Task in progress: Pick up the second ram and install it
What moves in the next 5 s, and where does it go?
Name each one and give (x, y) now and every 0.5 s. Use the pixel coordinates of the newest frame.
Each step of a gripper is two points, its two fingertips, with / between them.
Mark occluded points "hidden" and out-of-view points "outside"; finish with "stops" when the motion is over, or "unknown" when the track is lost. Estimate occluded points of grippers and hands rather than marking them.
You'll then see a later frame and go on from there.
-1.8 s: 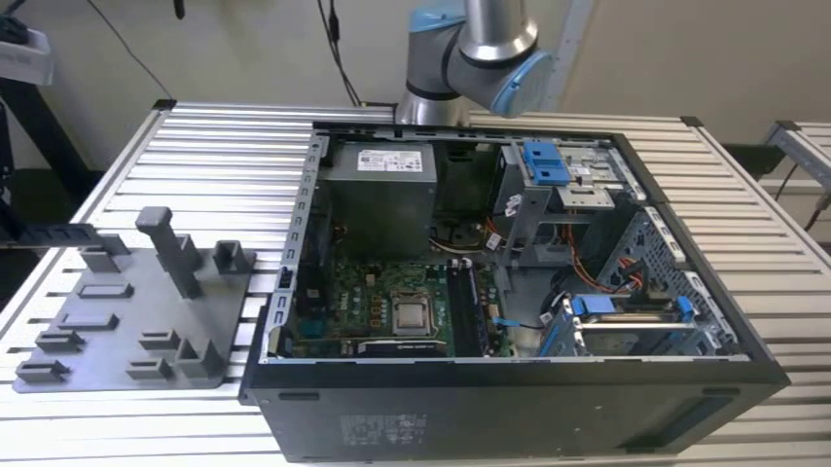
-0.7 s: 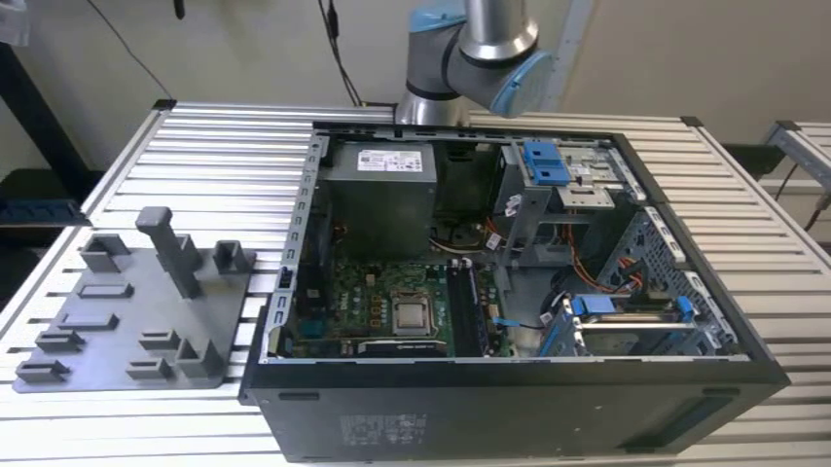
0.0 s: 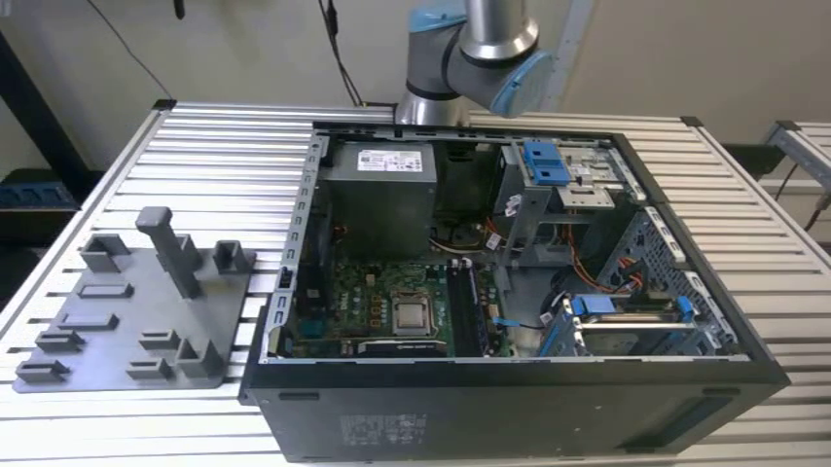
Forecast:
RAM stick: (0, 196) (0, 189) (0, 185) (0, 182) (0, 180) (0, 178) (4, 178) (7, 178) (19, 178) (33, 178) (47, 178)
gripper: outside outside outside outside outside outside outside outside (8, 185)/(5, 189) (23, 185)/(20, 189) (37, 185)/(34, 188)

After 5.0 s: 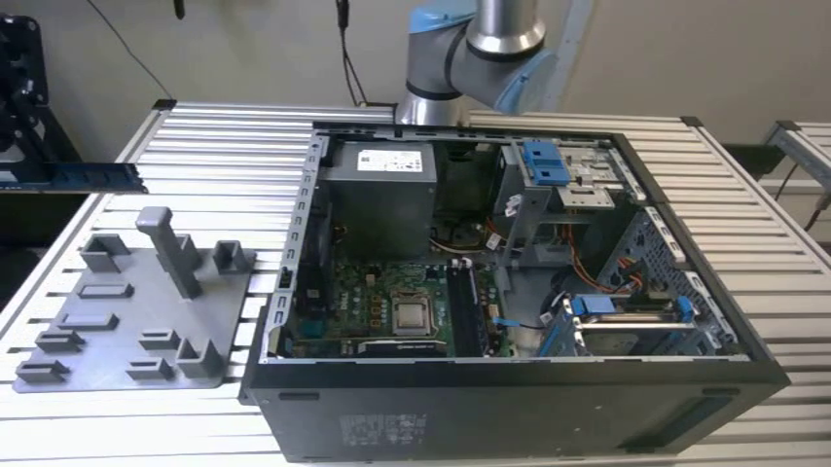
RAM stick: (47, 178) (61, 178) (74, 178) (86, 178) (97, 178) (109, 178) (121, 178) (134, 178) (146, 178) (158, 178) (171, 178)
gripper: (37, 185)/(34, 188) (51, 184)/(48, 188) (64, 184)/(61, 188) (77, 184)/(74, 188) (88, 184)/(86, 187) (101, 184)/(99, 187) (113, 184)/(111, 187) (126, 183)/(124, 187) (140, 183)/(138, 187) (153, 183)/(151, 186) (166, 183)/(164, 186)

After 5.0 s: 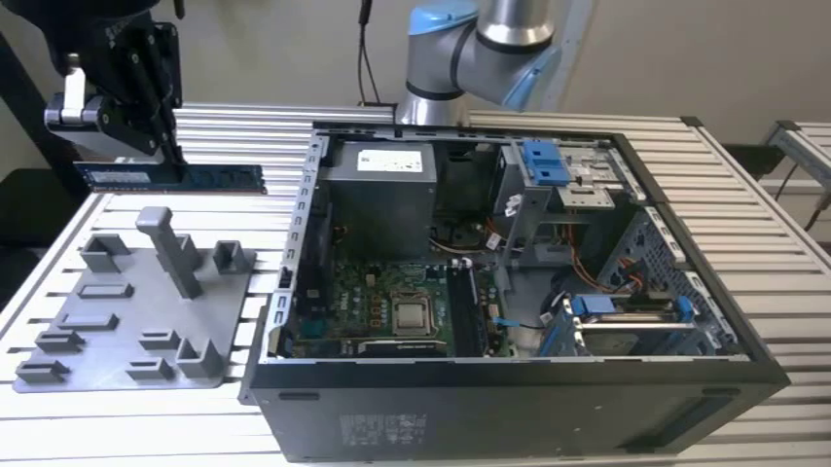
RAM stick: (171, 178) (184, 178) (197, 178) (208, 178) (220, 178) (231, 179) (243, 179) (255, 179) (267, 179) (278, 179) (289, 179)
gripper: (166, 183)/(164, 186) (179, 182)/(177, 186) (192, 182)/(190, 186) (204, 182)/(203, 185) (216, 182)/(215, 185) (228, 182)/(227, 185) (240, 182)/(239, 185) (251, 181)/(250, 185) (262, 181)/(261, 185) (273, 181)/(272, 184) (283, 181)/(283, 184)

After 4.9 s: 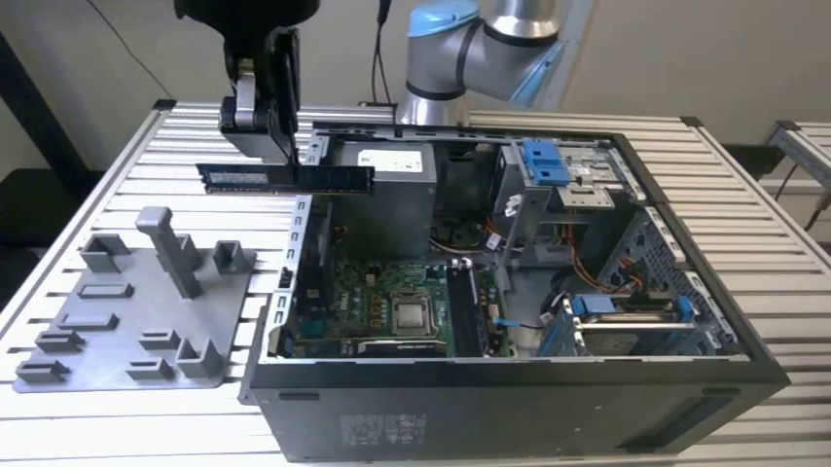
RAM stick: (287, 179) (297, 179) (309, 179) (323, 179) (337, 179) (350, 179) (367, 179) (382, 180) (397, 180) (412, 180) (425, 180)
gripper: (281, 181)/(281, 184) (292, 181)/(291, 184) (302, 181)/(302, 184) (317, 180)/(317, 184) (331, 180)/(331, 183) (346, 180)/(346, 183) (362, 180)/(362, 183) (378, 179)/(378, 183) (392, 179)/(393, 182) (407, 179)/(407, 182) (420, 179)/(421, 182)

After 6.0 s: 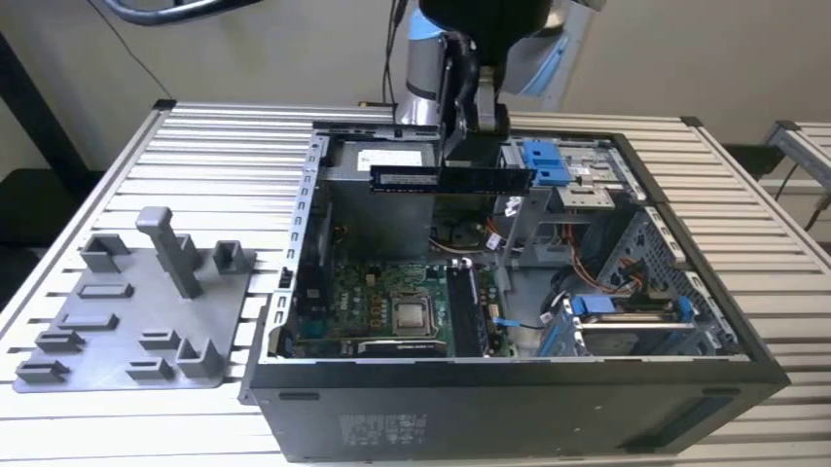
RAM stick: (452, 180) (466, 180) (480, 180) (492, 181) (504, 181) (515, 181) (526, 182) (524, 176) (523, 170) (521, 164) (518, 157)
gripper: (447, 178)/(447, 181) (460, 178)/(461, 181) (474, 178)/(475, 181) (489, 178)/(490, 181) (501, 177)/(502, 181) (513, 177)/(514, 180) (523, 177)/(524, 180) (524, 177)/(525, 180) (522, 171)/(523, 174) (518, 162)/(519, 165) (514, 153)/(515, 156)

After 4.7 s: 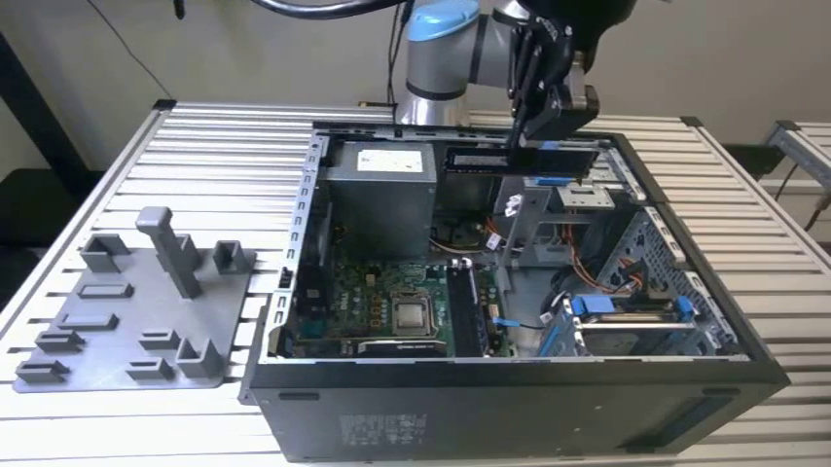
RAM stick: (521, 162) (517, 154) (515, 150) (514, 148) (514, 146) (513, 144) (512, 142) stops
gripper: (516, 158)/(518, 161) (513, 150)/(514, 152) (510, 144)/(512, 147) (510, 143)/(511, 146) (510, 142)/(511, 145) (509, 140)/(510, 142) (507, 136)/(508, 139) stops

